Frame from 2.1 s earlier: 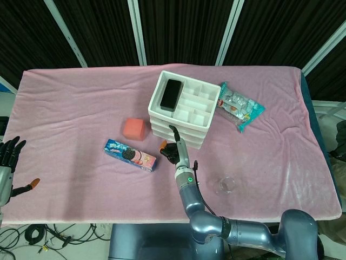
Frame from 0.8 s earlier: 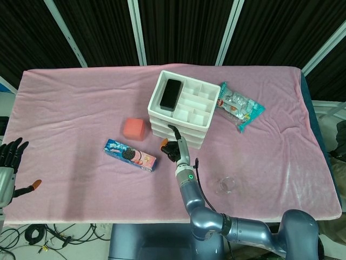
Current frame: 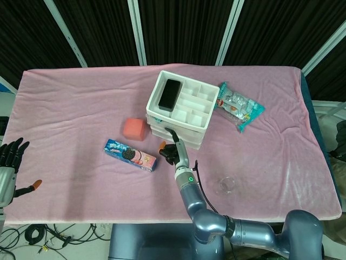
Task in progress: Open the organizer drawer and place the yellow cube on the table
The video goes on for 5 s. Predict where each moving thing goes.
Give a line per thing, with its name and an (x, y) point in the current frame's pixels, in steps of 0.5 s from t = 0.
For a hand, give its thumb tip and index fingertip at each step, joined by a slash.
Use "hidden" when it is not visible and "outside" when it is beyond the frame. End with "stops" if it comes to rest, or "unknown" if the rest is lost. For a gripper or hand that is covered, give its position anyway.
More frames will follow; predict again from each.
clear plastic drawer: (181, 113) (178, 119) (178, 119) (178, 119) (178, 119) (178, 119) (176, 125) (171, 135) (168, 139) (167, 141) (167, 141)
yellow cube: hidden (184, 123) (184, 123) (184, 123) (184, 123) (184, 123) (181, 128) (177, 137) (174, 139) (172, 142) (172, 142)
small green packet: (161, 115) (158, 120) (158, 120) (158, 120) (158, 120) (158, 120) (156, 125) (151, 134) (149, 136) stops
right robot hand: (164, 142)/(165, 128) (162, 151)/(163, 135) (159, 159)/(161, 141) (164, 152)/(164, 130) (176, 148)/(174, 131) (177, 148)/(174, 131) (172, 152)/(168, 140) (169, 164)/(161, 152) (165, 167)/(158, 155) (158, 164)/(159, 134) (168, 156)/(163, 126)

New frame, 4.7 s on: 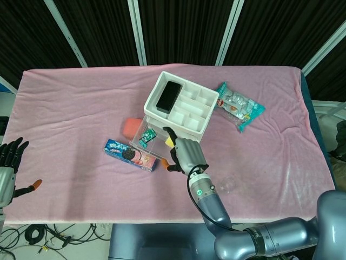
yellow cube: (172, 142) (172, 142) (172, 142) (172, 142) (173, 142) (173, 142) (171, 140) (173, 139) (203, 133) (245, 142) (248, 153)
right robot hand: (163, 159)/(163, 128) (172, 154)/(163, 125) (172, 147)/(162, 124) (175, 147)/(166, 127) (175, 148)/(166, 129) (174, 147)/(168, 132) (172, 146)/(166, 131) (175, 146)/(168, 131) (205, 139)/(201, 123) (246, 148)/(244, 133) (249, 159)/(246, 145)

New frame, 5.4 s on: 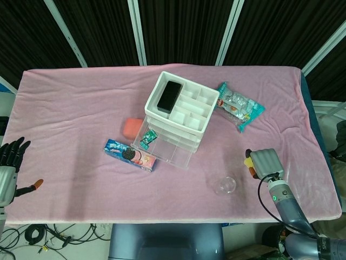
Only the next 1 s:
yellow cube: (250, 162) (255, 167) (255, 174)
right robot hand: (251, 167)/(248, 154) (255, 172)/(252, 158) (258, 173)/(252, 142)

